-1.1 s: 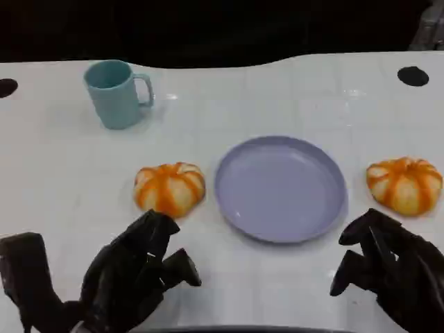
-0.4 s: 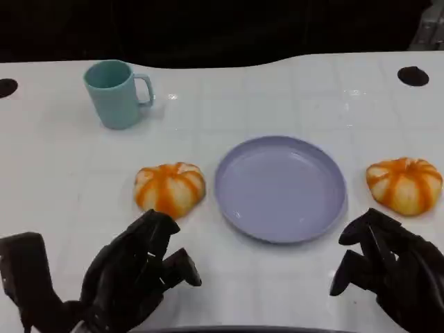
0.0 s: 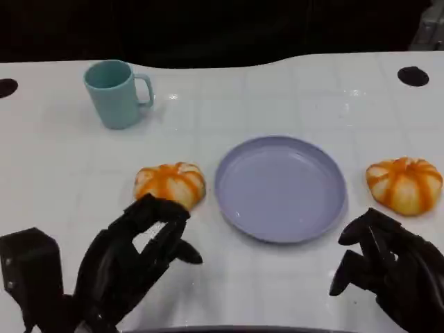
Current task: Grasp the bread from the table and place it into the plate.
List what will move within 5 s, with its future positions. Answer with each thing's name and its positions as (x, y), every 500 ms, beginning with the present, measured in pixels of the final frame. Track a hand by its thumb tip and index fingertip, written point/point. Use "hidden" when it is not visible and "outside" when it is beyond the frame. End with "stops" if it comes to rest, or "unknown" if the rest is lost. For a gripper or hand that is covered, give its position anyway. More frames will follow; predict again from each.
orange-striped bread roll: (169, 190) (169, 190) (169, 190) (169, 190) (170, 189) (172, 184) (177, 187) (175, 177) (171, 164) (214, 131) (254, 132)
left robot hand: (200, 261)/(187, 215) (192, 263)/(200, 195) (169, 253)/(196, 174) (161, 229)/(193, 151) (160, 213)/(187, 148) (163, 205)/(182, 157) (168, 206)/(192, 164) (167, 198)/(189, 158) (165, 189)/(182, 149) (208, 160)/(220, 119) (246, 159)/(258, 121)

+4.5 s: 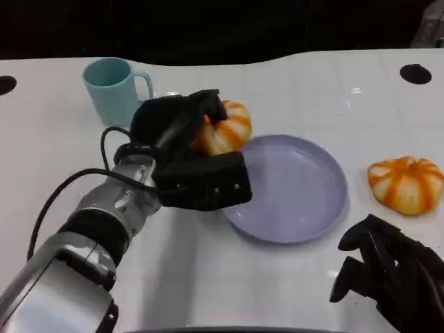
orange-striped bread roll: (217, 129) (257, 133) (280, 146) (281, 169) (279, 186) (281, 198) stops
left robot hand: (211, 158)/(222, 117) (248, 159)/(261, 121) (269, 170)/(286, 132) (270, 186)/(293, 146) (271, 188)/(292, 146) (272, 174)/(284, 131) (266, 156)/(270, 111) (257, 141)/(250, 93) (231, 190)/(216, 142) (205, 246)/(181, 197) (204, 262)/(180, 213)

